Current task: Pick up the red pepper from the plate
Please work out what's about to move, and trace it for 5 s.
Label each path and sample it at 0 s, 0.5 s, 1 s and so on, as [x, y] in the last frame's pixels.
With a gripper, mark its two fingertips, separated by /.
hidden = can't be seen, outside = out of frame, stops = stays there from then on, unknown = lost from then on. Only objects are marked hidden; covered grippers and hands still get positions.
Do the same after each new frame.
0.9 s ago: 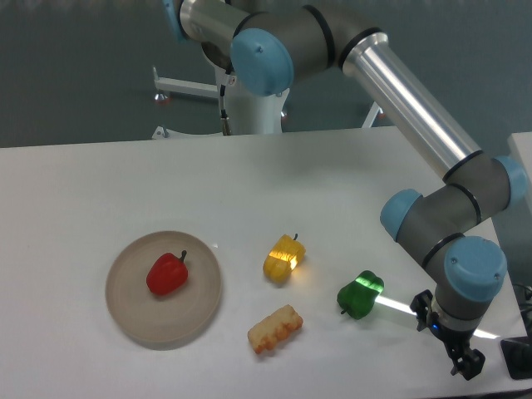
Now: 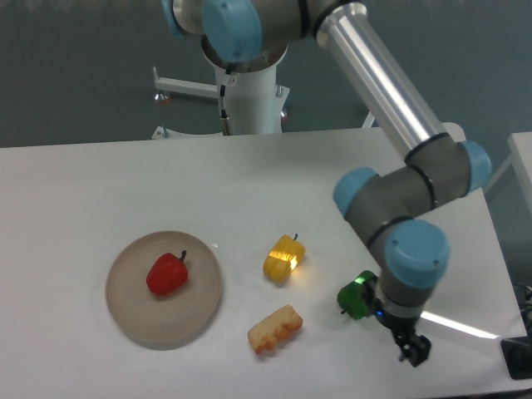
red pepper: [167, 274] [167, 274] [167, 274] [167, 274] [167, 274] [167, 274] [167, 274] [167, 274] [166, 273] [173, 271] [206, 268]
gripper: [414, 362]/[382, 321] [307, 316]/[276, 279] [217, 282]/[190, 247] [201, 276]/[172, 243] [186, 285]/[158, 254] [182, 287]/[154, 256] [184, 287]/[157, 257] [183, 288]/[157, 258] [180, 285]/[159, 261] [178, 282]/[161, 261] [212, 278]/[196, 256]

